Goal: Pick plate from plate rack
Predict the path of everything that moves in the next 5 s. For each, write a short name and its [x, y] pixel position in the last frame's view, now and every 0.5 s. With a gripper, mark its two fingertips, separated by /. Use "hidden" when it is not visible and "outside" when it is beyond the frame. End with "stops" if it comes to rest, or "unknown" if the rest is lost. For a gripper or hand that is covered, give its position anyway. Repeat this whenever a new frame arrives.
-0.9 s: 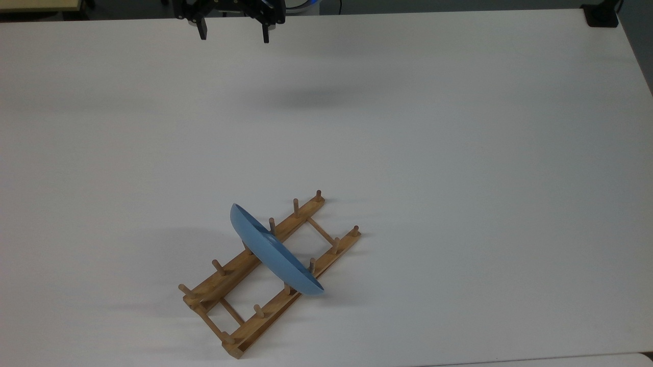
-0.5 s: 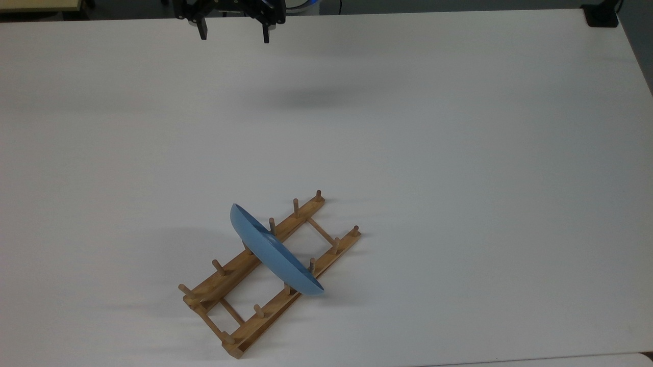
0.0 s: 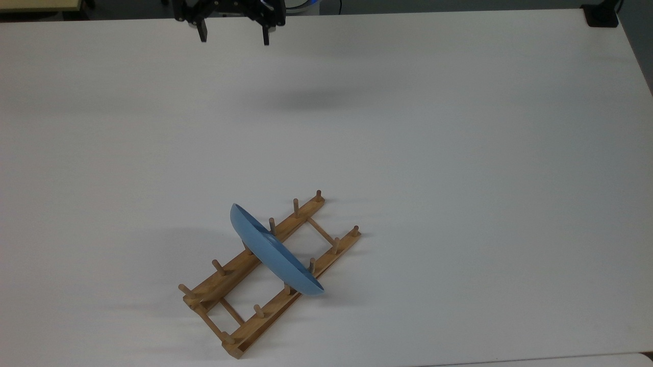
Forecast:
blue plate: [276, 250] [276, 250] [276, 250] [276, 250] [277, 249] [277, 244] [270, 237] [279, 215] [299, 181] [319, 122] [314, 104]
gripper: [207, 40]/[264, 43] [198, 97]/[257, 100] [188, 162]/[243, 166] [216, 205]/[251, 210] [221, 211]/[242, 214] [225, 212]/[229, 213] [205, 207]/[209, 208] [205, 187]/[208, 188] [238, 157]/[241, 158] [265, 119]/[267, 118] [271, 118]/[273, 117]

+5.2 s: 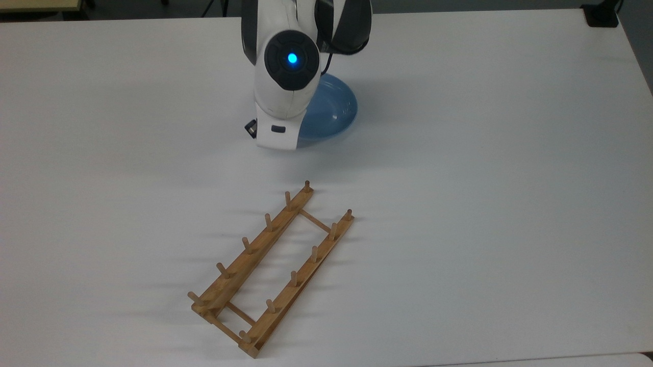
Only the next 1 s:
gripper: [273, 127]/[275, 126] [271, 134]/[280, 126] [249, 133]/[291, 116]

